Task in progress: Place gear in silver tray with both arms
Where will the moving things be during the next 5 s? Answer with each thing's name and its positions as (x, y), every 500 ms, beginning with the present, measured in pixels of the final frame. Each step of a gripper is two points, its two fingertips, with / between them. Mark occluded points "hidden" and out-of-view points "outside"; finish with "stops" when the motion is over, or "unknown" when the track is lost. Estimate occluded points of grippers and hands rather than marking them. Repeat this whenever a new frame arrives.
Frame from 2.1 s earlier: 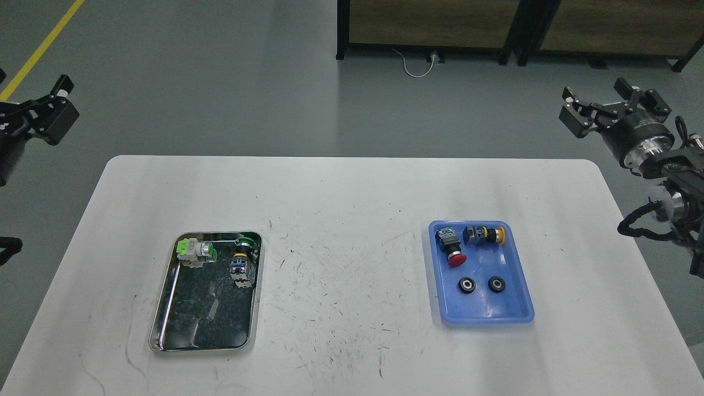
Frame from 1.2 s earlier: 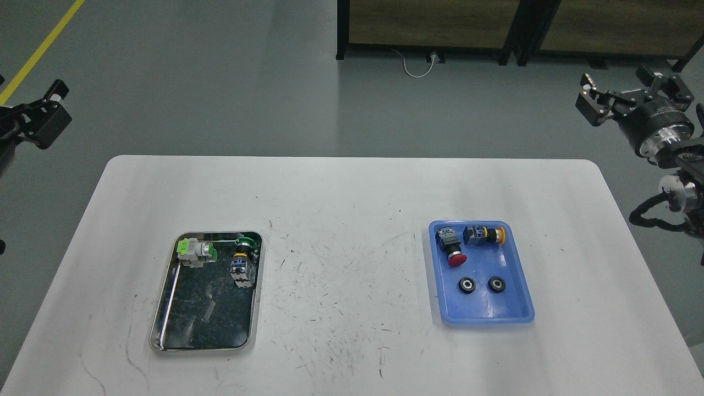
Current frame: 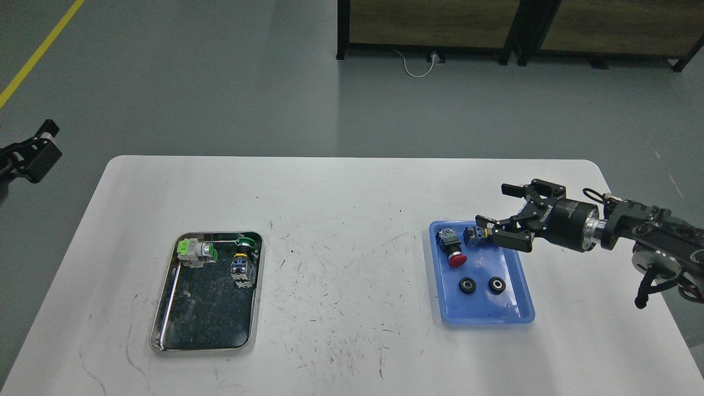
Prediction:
small black gear: (497, 284) (497, 284) (497, 284) (497, 284) (497, 284) (497, 284) (497, 284) (495, 283) (476, 283) (422, 289) (372, 296)
robot's left gripper: (10, 105)/(44, 148) (66, 119)/(80, 158) (81, 128)/(90, 166) (81, 130)/(90, 168) (79, 129)/(88, 168) (79, 132)/(87, 170) (79, 135)/(86, 173) (77, 136)/(84, 173) (75, 138)/(82, 175) stops
robot's right gripper: (495, 167)/(499, 201) (472, 232)/(489, 262) (480, 252)/(500, 281) (483, 253)/(503, 277) (476, 261)/(494, 282) (486, 258)/(503, 279) (485, 264)/(498, 278) (490, 267)/(497, 275) (480, 254)/(487, 264) (419, 245)/(427, 255) (359, 278)/(370, 284)

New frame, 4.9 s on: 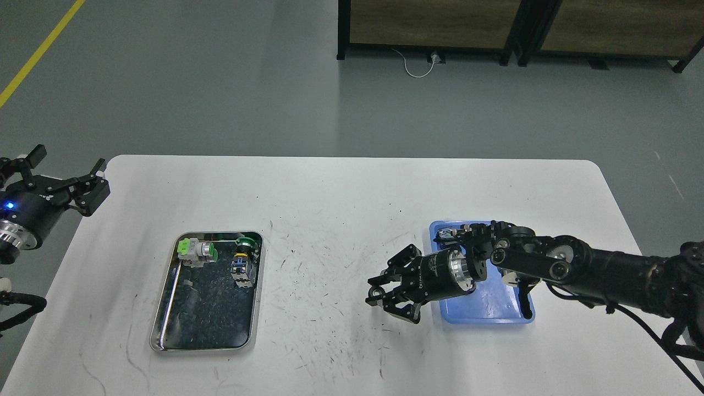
small black gear: (376, 294) (348, 309) (328, 320) stops
robot's left gripper: (76, 141)/(82, 178) (79, 143)/(83, 180) (78, 146)/(83, 183) (88, 155)/(91, 192) (168, 154)/(166, 186) (277, 250)/(265, 273) (318, 296)/(302, 316) (339, 300)/(322, 319) (335, 305)/(320, 326) (343, 307)/(329, 327) (339, 309)/(328, 324)
robot's right gripper: (366, 274)/(377, 281) (319, 296)/(333, 302) (311, 293)/(330, 302) (371, 205)/(387, 225) (470, 132)/(477, 159) (532, 104)/(536, 134) (536, 103)/(540, 134) (536, 108)/(540, 138) (536, 111)/(540, 141) stops

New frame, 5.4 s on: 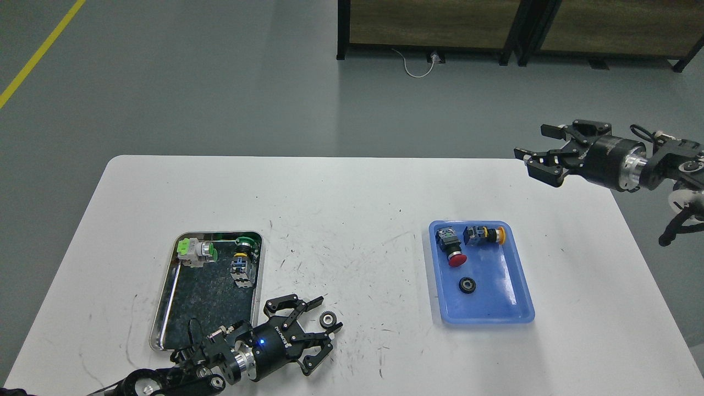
small black gear: (328, 320) (330, 320) (302, 317) (246, 316) (191, 315) stops
robot's left gripper: (337, 310)/(327, 324) (339, 318)/(332, 326) (328, 293)/(321, 301) (243, 266)/(238, 276) (202, 307)/(196, 321) (202, 299)/(192, 323) (160, 213)/(158, 246) (118, 162)/(121, 199) stops
robot's right gripper: (534, 115)/(539, 144) (535, 115)/(540, 144) (536, 112)/(541, 142) (533, 107)/(538, 137) (518, 110)/(524, 140) (512, 120)/(518, 148) (486, 196)/(498, 221) (462, 264)/(479, 285) (456, 264)/(473, 284) (459, 266)/(470, 280) (461, 270)/(467, 277)

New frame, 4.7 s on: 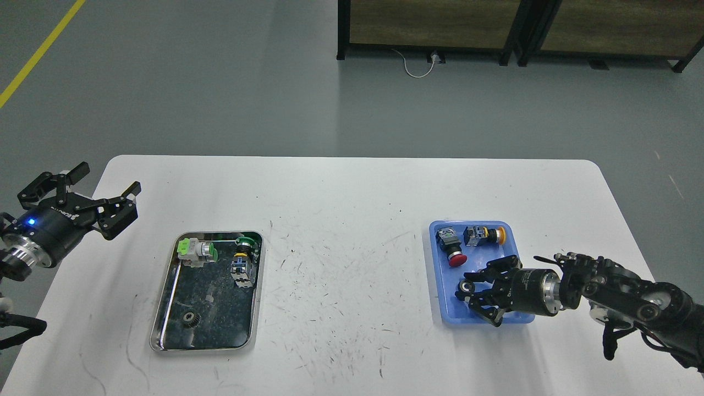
small black gear: (465, 287) (465, 286) (441, 277) (371, 291) (326, 313) (318, 310) stops
robot's left gripper: (117, 163)/(120, 199) (116, 164)/(120, 200) (116, 160)/(120, 196) (121, 160)/(125, 196) (121, 161)/(125, 197) (123, 165)/(126, 201) (137, 167)/(139, 203) (225, 215)/(220, 245) (299, 277)/(287, 302) (323, 293)/(307, 317) (328, 296)/(312, 317)
robot's right gripper: (459, 269)/(468, 279) (467, 268)/(473, 275) (435, 250)/(442, 258) (365, 272)/(374, 278) (316, 297)/(326, 301) (299, 288)/(320, 297) (367, 223)/(383, 239) (496, 132)/(503, 156) (527, 118)/(532, 143) (528, 121)/(533, 146) (530, 123)/(536, 149)

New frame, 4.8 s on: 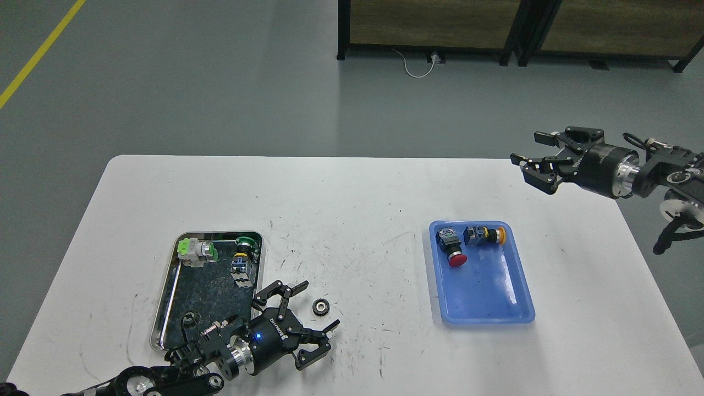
small black gear: (320, 307) (320, 307) (320, 307) (320, 307) (320, 307) (325, 304) (238, 264) (202, 278) (220, 291) (225, 297) (225, 298)
robot's left gripper: (332, 296)/(315, 318) (326, 299)/(311, 318) (328, 306)/(315, 320) (328, 300)/(316, 314) (326, 305)/(318, 314) (331, 305)/(325, 311) (252, 257)/(248, 266) (204, 284)/(199, 293) (226, 286)/(221, 297) (230, 282)/(220, 303) (194, 251)/(184, 281)

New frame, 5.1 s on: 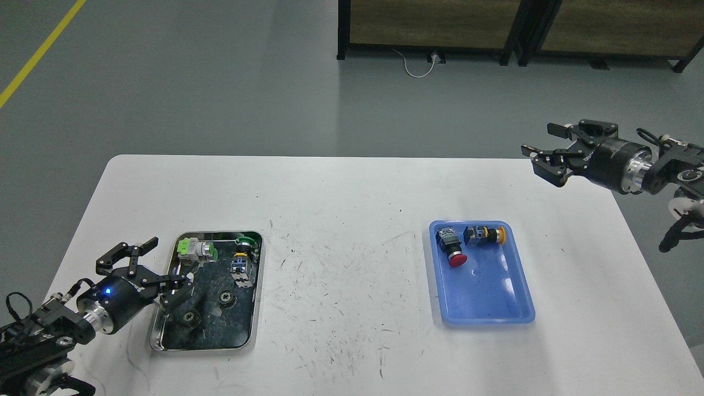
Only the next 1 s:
robot's left gripper: (181, 238)/(171, 269) (110, 127)/(112, 165) (106, 49)/(114, 95)
robot's right gripper: (544, 111)/(549, 141) (584, 70)/(583, 109) (641, 7)/(625, 54)

